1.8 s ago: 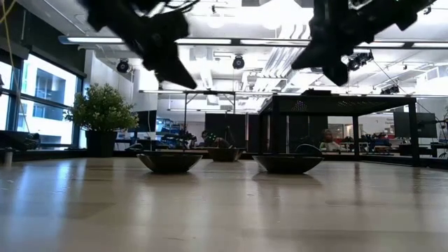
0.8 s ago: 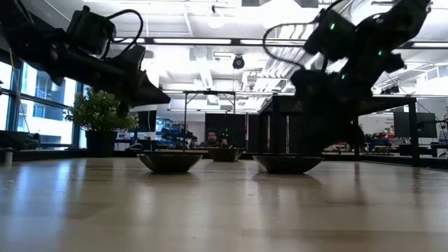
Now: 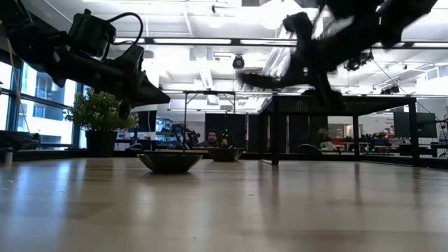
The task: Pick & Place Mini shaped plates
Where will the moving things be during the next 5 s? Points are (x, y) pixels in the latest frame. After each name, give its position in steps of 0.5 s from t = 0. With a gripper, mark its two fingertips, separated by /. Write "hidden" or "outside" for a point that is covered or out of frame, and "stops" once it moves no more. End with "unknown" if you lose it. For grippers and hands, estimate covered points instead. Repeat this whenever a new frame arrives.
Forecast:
dark shallow mini plate: (261, 81) (281, 59) (278, 90) (286, 94) stops
dark scalloped mini plate: (169, 163) (169, 163) (169, 163) (169, 163) (169, 163) (169, 163) (169, 163) (169, 163) (179, 149) (221, 88) (235, 66)
robot's left gripper: (170, 100)/(170, 100) (170, 101)/(170, 101) (170, 101)/(170, 101) (170, 101)/(170, 101) (170, 101)/(170, 101) (170, 101)/(170, 101) (168, 111)/(168, 111) (148, 147)/(154, 141) (150, 163)/(153, 161) (214, 87)/(214, 87) (220, 70)/(220, 70)
robot's right gripper: (272, 95)/(272, 95) (287, 61)/(287, 61) (287, 91)/(287, 91) (289, 93)/(292, 95) (290, 95)/(294, 98) (294, 66)/(302, 72) (306, 43)/(307, 44) (313, 40)/(313, 40) (314, 40)/(314, 40) (307, 48)/(308, 50) (260, 52)/(266, 64)

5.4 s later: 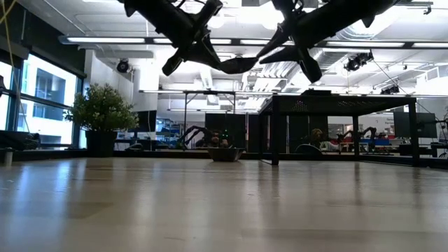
dark scalloped mini plate: (237, 66) (245, 57) (265, 60) (286, 89) (288, 94) stops
dark square mini dish: (225, 154) (225, 154) (225, 154) (225, 154) (225, 154) (225, 154) (225, 154) (222, 150) (220, 137) (243, 124) (268, 153)
robot's left gripper: (221, 69)/(221, 69) (216, 65)/(222, 58) (207, 40)/(209, 37) (205, 59)/(205, 59) (193, 78)/(193, 78) (194, 120)/(194, 119) (200, 139)/(206, 135) (203, 155)/(208, 153) (198, 130)/(198, 130) (227, 124)/(227, 124) (245, 151)/(247, 150)
robot's right gripper: (257, 58)/(259, 62) (259, 61)/(260, 61) (285, 64)/(285, 64) (296, 94)/(296, 94) (293, 88)/(297, 92) (299, 72)/(299, 72) (288, 61)/(288, 61) (286, 59)/(286, 59) (286, 54)/(286, 54) (296, 30)/(296, 31) (300, 22)/(300, 22)

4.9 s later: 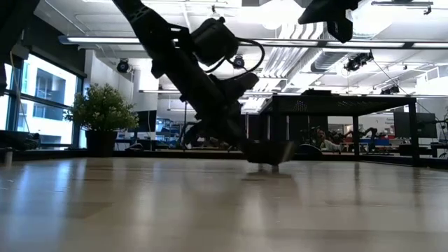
dark square mini dish: (267, 152) (270, 157) (272, 160) (273, 158) (276, 154) (271, 98) (291, 44) (312, 84) (313, 90) (314, 96) (314, 96)
robot's left gripper: (246, 151)/(247, 150) (234, 121)/(238, 117) (206, 97)/(206, 97) (193, 101)/(193, 101) (190, 106)/(190, 106) stops
robot's right gripper: (298, 23)/(298, 23) (307, 37)/(309, 42) (300, 92)/(306, 101) (297, 134)/(305, 143) (296, 157)/(299, 160) (288, 108)/(288, 108) (302, 45)/(302, 45) (323, 75)/(323, 75) (328, 82)/(330, 83) (336, 63)/(337, 64) (417, 89)/(416, 91)

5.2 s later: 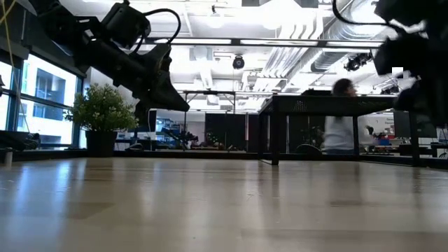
dark flat mini plate: hidden hidden hidden (358, 83) (306, 55) (311, 84) (316, 91) stops
robot's left gripper: (188, 109)/(189, 109) (187, 112)/(187, 112) (187, 111)/(187, 111) (187, 111)/(187, 111) (187, 110)/(187, 110) (187, 110)/(187, 110) (191, 93)/(191, 93) (164, 68)/(164, 68) (138, 74)/(138, 74) (127, 71)/(127, 71) (124, 86)/(124, 86)
robot's right gripper: (447, 117)/(441, 123) outside outside (400, 85)/(399, 85) (314, 60)/(314, 60) (316, 84)/(317, 85) (319, 69)/(324, 74) (313, 42)/(313, 43) (342, 37)/(342, 37) (343, 64)/(343, 64) (345, 76)/(345, 76)

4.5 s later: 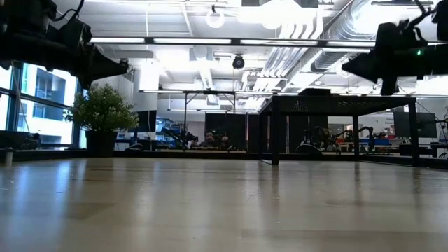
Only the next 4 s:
robot's left gripper: (127, 71)/(127, 71) (124, 86)/(124, 86) (123, 90)/(123, 90) stops
robot's right gripper: (343, 64)/(343, 64) (345, 76)/(345, 76) (344, 80)/(345, 80) stops

